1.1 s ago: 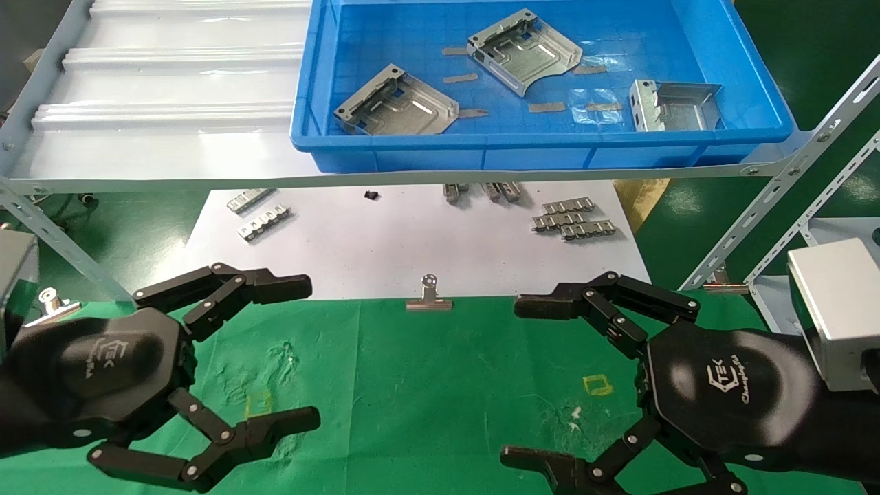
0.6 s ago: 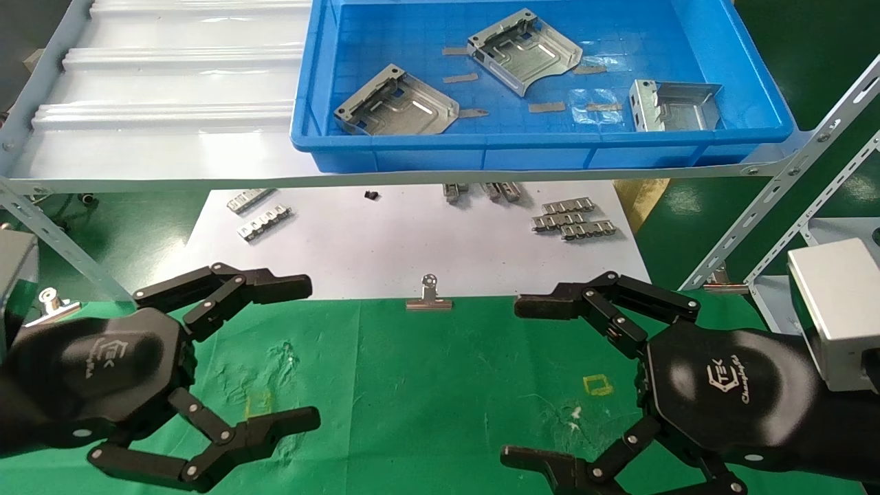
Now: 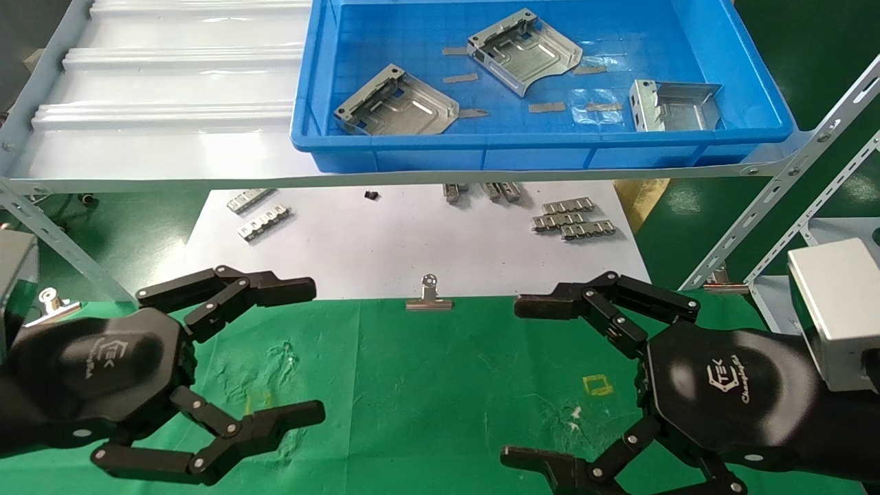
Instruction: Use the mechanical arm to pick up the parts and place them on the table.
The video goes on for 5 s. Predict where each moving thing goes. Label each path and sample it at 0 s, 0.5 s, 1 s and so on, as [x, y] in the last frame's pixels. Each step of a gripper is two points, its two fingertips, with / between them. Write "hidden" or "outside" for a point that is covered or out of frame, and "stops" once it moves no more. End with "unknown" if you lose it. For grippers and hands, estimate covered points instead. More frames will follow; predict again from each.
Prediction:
robot's left gripper: [291, 341]/[280, 251] [300, 325]/[291, 260] [305, 303]/[301, 276] [306, 291]/[305, 286] [306, 291]/[305, 286] [306, 291]/[305, 286] [306, 291]/[305, 286] [306, 291]/[305, 286] [306, 291]/[305, 286] [306, 297]/[303, 281] [303, 316]/[296, 266]
robot's right gripper: [519, 472]/[521, 346] [519, 472]/[521, 346] [512, 405]/[522, 296] [506, 115]/[548, 61] [474, 66]/[518, 29] [477, 85]/[519, 53] [473, 87]/[505, 63] [474, 93]/[487, 82] [486, 37]/[489, 34] [464, 52]/[465, 49] [497, 175]/[497, 171]

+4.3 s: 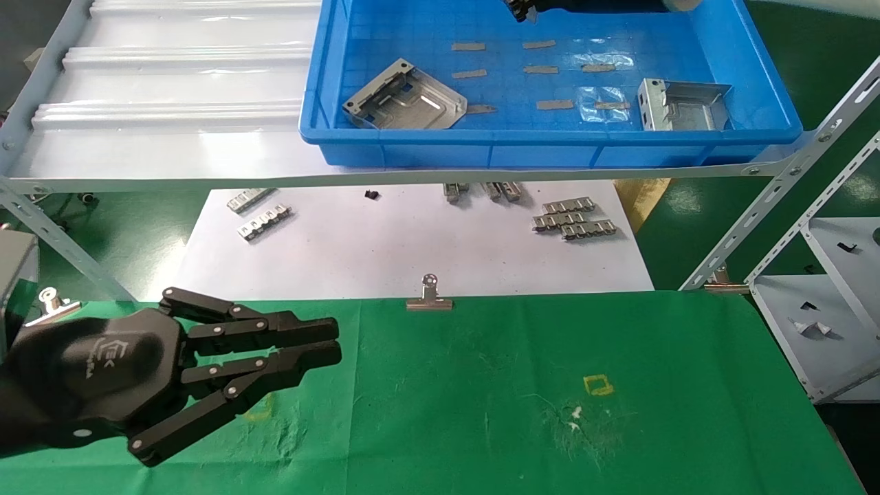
flat metal bracket with curved edge: hidden hidden [538, 239] [555, 294] [597, 374] stops
robot's left gripper: [306, 293]/[304, 284] [305, 306]/[300, 273] [297, 330]/[288, 257] [290, 342]/[279, 250] stops
robot's right gripper: [475, 22]/[477, 20] [474, 127]/[475, 123] [525, 257]/[524, 253] [561, 360]/[560, 357] [600, 426]/[599, 423] [607, 430]/[606, 427] [610, 422]/[609, 418] [549, 370]/[548, 350] [532, 366]/[531, 322] [501, 390]/[503, 327] [481, 400]/[487, 326]

